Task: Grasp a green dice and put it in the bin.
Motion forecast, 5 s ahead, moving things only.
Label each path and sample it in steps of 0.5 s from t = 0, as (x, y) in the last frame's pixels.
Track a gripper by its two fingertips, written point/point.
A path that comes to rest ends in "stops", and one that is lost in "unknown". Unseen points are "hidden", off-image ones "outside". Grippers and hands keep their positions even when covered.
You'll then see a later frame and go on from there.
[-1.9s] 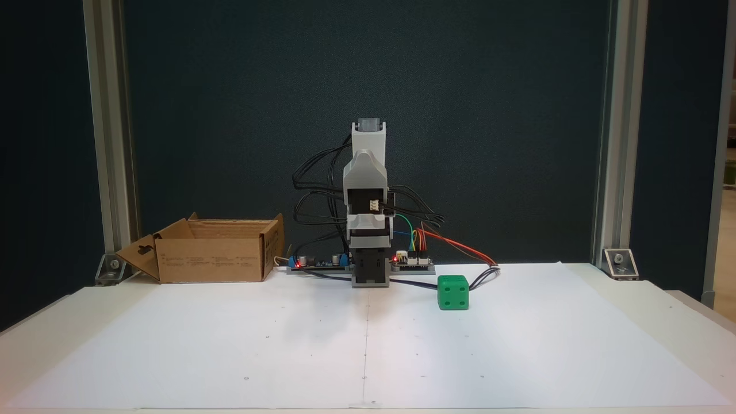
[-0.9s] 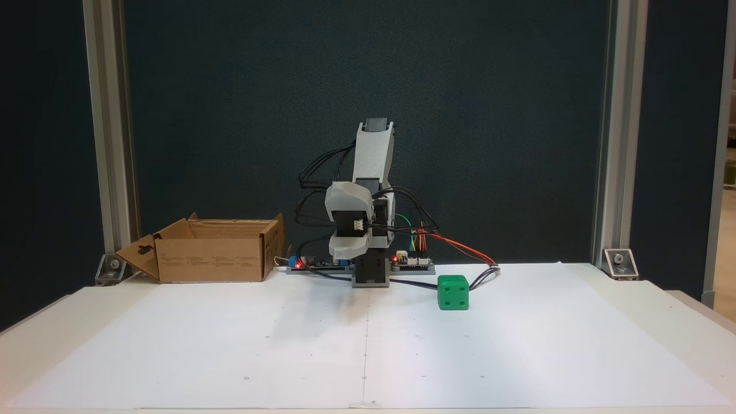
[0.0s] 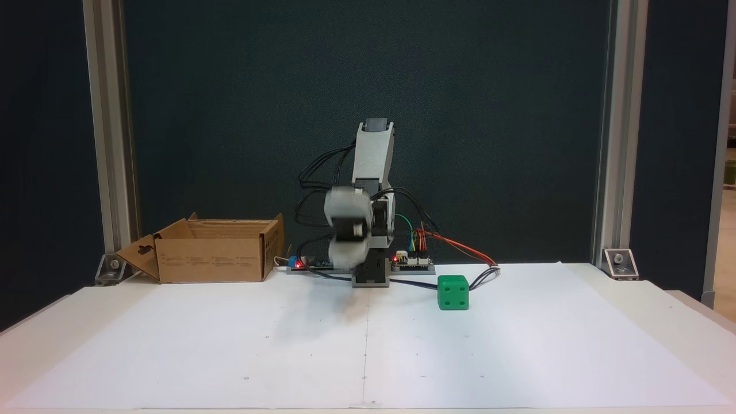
gripper: (344, 187)/(346, 236) (376, 221)/(384, 256) (405, 224)/(411, 234) (411, 216)/(417, 215) (445, 220)/(443, 217) (457, 220)/(453, 217) (447, 224)/(444, 222) (449, 245)/(448, 240) (459, 261)/(455, 254) (460, 279)/(455, 268) (463, 289)/(458, 277)

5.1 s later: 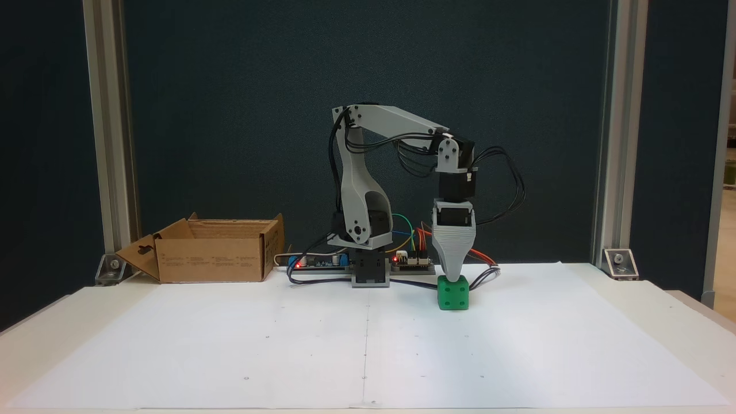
green dice: (453, 292) (453, 292) (453, 292) (453, 292) (453, 292) (452, 291) (449, 248) (347, 224) (246, 200) hidden hidden
gripper: (465, 290)/(459, 278) (469, 296)/(464, 284) (469, 306)/(463, 293) (467, 314)/(463, 300) (463, 315)/(460, 301) (461, 313)/(459, 305) (457, 271)/(459, 268) (364, 199)/(380, 206) (190, 181)/(211, 192) (201, 200)/(218, 206) (208, 225)/(237, 228)

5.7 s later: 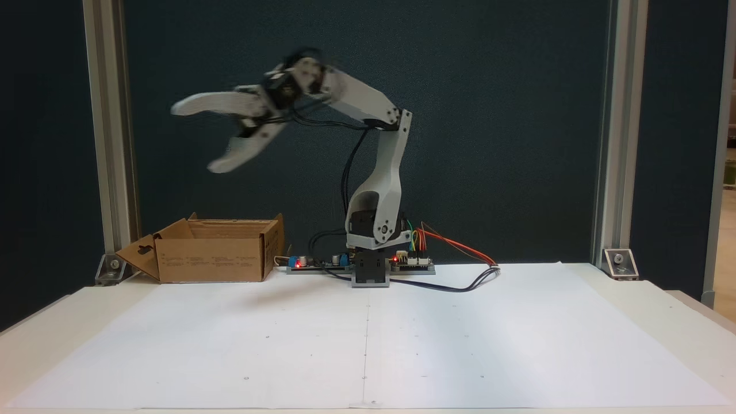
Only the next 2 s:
gripper: (173, 101)/(203, 147) (351, 176)/(354, 217) (360, 217)/(361, 259) (362, 173)/(361, 224) (364, 158)/(363, 207)

